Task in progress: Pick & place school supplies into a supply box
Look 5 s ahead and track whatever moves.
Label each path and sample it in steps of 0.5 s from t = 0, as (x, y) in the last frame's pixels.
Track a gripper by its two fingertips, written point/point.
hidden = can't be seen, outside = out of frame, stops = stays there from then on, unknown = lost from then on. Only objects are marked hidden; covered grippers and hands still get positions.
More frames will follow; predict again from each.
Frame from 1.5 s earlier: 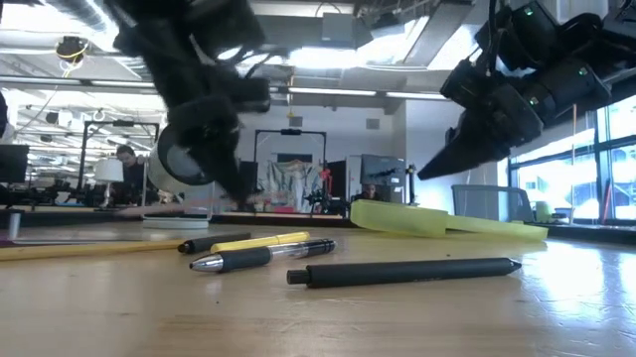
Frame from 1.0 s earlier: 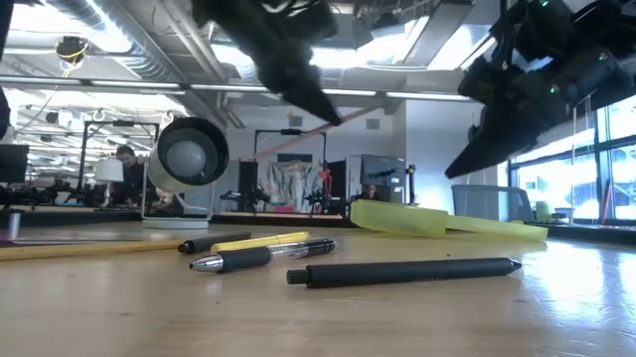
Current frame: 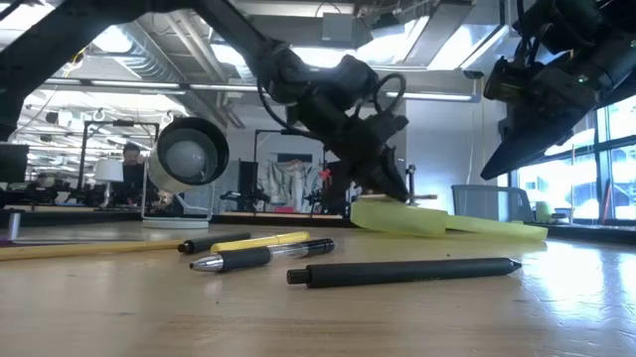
robot's left gripper: (407, 192)/(406, 193) (402, 189)/(401, 190) (410, 195)/(408, 197) (409, 203)/(404, 210) (414, 141)/(412, 147) (368, 88)/(367, 87) (346, 61)/(345, 56) (319, 50)/(317, 44) (318, 44)/(316, 37) stops
robot's right gripper: (485, 172)/(483, 176) (484, 172)/(481, 176) (483, 172)/(482, 176) (485, 173)/(483, 177) (475, 157)/(471, 162) (496, 118)/(480, 127) (483, 142)/(460, 147) (481, 205)/(451, 205) (487, 246)/(450, 239) (509, 277)/(471, 267) (492, 303)/(486, 300)

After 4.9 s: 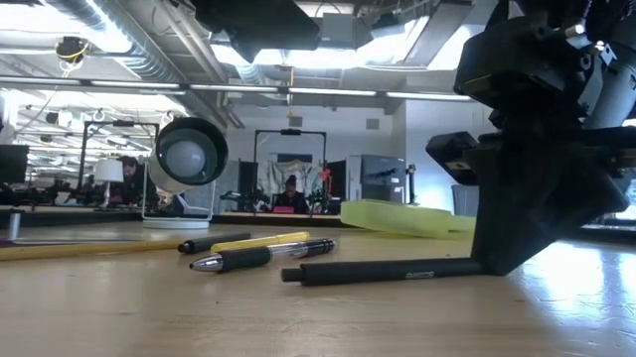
black click pen: (396, 270) (408, 232) (420, 194) (422, 180) (407, 200) hidden hidden hidden hidden hidden hidden
robot's left gripper: (318, 44)/(316, 37) (318, 45)/(317, 39) (319, 47)/(318, 41) (318, 52)/(318, 47) (316, 45)/(313, 39) (317, 44)/(314, 36) (313, 60)/(309, 43) (298, 73)/(289, 50) (278, 58)/(263, 28) (275, 61)/(260, 33) (274, 62)/(259, 34)
robot's right gripper: (495, 293)/(487, 289) (497, 310)/(480, 302) (510, 267)/(506, 266) (447, 156)/(449, 156) (420, 198)/(422, 197) (422, 221)/(425, 220) (400, 188)/(408, 188) (366, 172)/(350, 171) (333, 233)/(313, 228) (334, 257)/(317, 251) (343, 262)/(336, 260)

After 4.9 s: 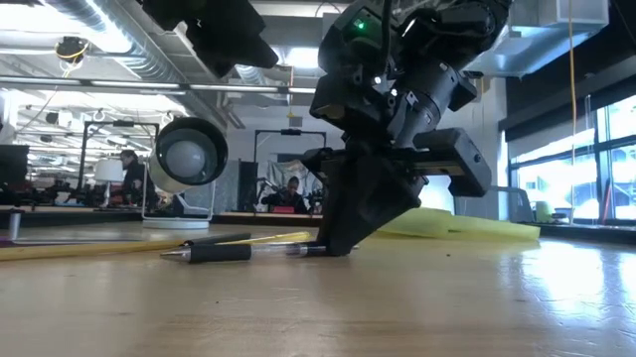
clear pen with black grip: (259, 252) (277, 250) (294, 249) (311, 247) (311, 247) (311, 247) (331, 247) (333, 205) (351, 97) (373, 59) (387, 32)
robot's left gripper: (274, 62)/(259, 34) (271, 66)/(256, 39) (262, 99)/(253, 86) (271, 117)/(268, 102) (270, 205)/(268, 204) (263, 256)/(263, 262) (253, 268)/(253, 269) (274, 205)/(273, 205) (307, 110)/(308, 110) (337, 77)/(337, 77) (351, 51)/(352, 51)
robot's right gripper: (342, 261)/(335, 259) (356, 259)/(350, 258) (374, 245)/(371, 245) (375, 249)/(372, 249) (375, 250)/(373, 249) (376, 251)/(374, 250) (398, 189)/(395, 189) (471, 140)/(467, 141) (448, 141)/(446, 141) (409, 80)/(404, 88) (408, 15)/(398, 34)

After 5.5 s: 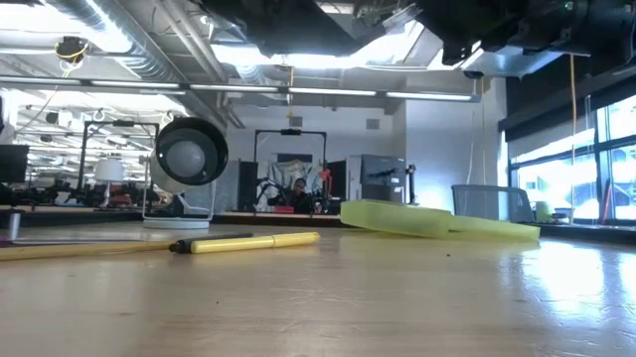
clear pen with black grip: (391, 24) (390, 51) (380, 125) (392, 155) (389, 183) hidden hidden hidden hidden hidden hidden
yellow pencil: (84, 250) (84, 250) (84, 250) (84, 250) (84, 250) (84, 250) (84, 250) (84, 250) (84, 250) (78, 250) (69, 251)
robot's left gripper: (352, 51)/(353, 51) (340, 69)/(341, 64) (270, 120)/(269, 115) (264, 125)/(262, 119) (263, 125)/(262, 119) (263, 125)/(261, 119) (248, 143)/(252, 136) (276, 197)/(282, 193) (273, 232)/(278, 232) (263, 255)/(265, 257) (266, 252)/(266, 253)
robot's right gripper: outside/(407, 6) (408, 13)/(406, 15) (385, 106)/(385, 106) (390, 128)/(391, 130) (385, 182)/(386, 184) (379, 195)/(382, 197) (377, 169)/(381, 172) (389, 154)/(390, 158) (394, 155)/(395, 159) (398, 157)/(398, 160) (400, 175)/(391, 179)

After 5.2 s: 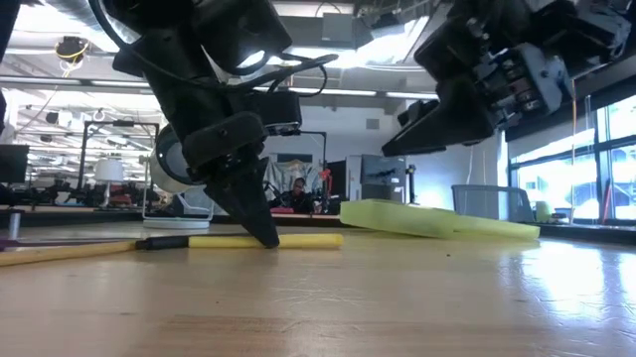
yellow marker: (265, 241) (316, 205) (346, 177) (346, 176) (347, 173) (350, 170) (351, 169) (358, 182) (378, 152) (392, 176) (395, 197)
robot's left gripper: (274, 242)/(275, 242) (324, 207)/(324, 206) (356, 177)/(357, 176) (357, 176)/(357, 175) (357, 175)/(358, 173) (362, 169)/(363, 167) (362, 169)/(363, 167) (357, 171)/(360, 164) (308, 134)/(312, 125) (257, 183)/(264, 176) (245, 196)/(252, 191)
robot's right gripper: (396, 148)/(385, 153) (394, 149)/(383, 152) (394, 154)/(384, 154) (407, 177)/(396, 175) (400, 159)/(389, 159) (403, 158)/(391, 158) (401, 155)/(395, 156) (405, 161)/(399, 162) (407, 143)/(407, 142) (414, 166)/(416, 165) (403, 193)/(405, 191)

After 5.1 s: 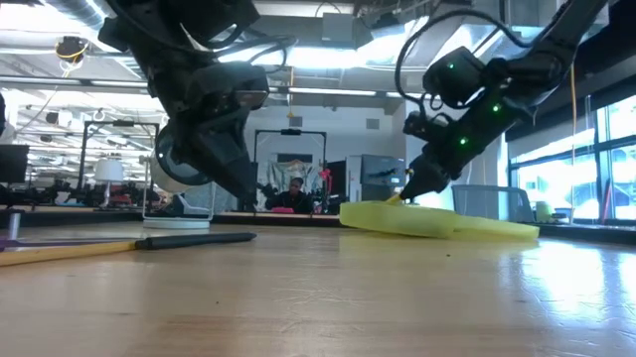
black marker: (195, 240) (195, 240) (195, 240) (195, 240) (191, 239) (187, 238) (225, 208) (263, 178) (304, 78) (334, 21) (346, 19)
yellow pencil: (66, 252) (66, 252) (66, 252) (66, 252) (59, 249) (52, 246) stops
robot's left gripper: (245, 196)/(252, 191) (244, 197)/(250, 191) (238, 201)/(245, 190) (242, 202)/(252, 196) (221, 246)/(232, 247) (209, 252)/(212, 254) (228, 239)/(228, 239) (299, 176)/(300, 176) (320, 70)/(320, 69) outside outside
robot's right gripper: (402, 196)/(404, 194) (401, 208)/(405, 204) (401, 188)/(406, 183) (401, 188)/(406, 183) (401, 187)/(405, 182) (387, 171)/(392, 168) (383, 151)/(377, 154) (397, 134)/(385, 141) (388, 143)/(382, 145) (382, 43)/(373, 55) (356, 9)/(350, 24)

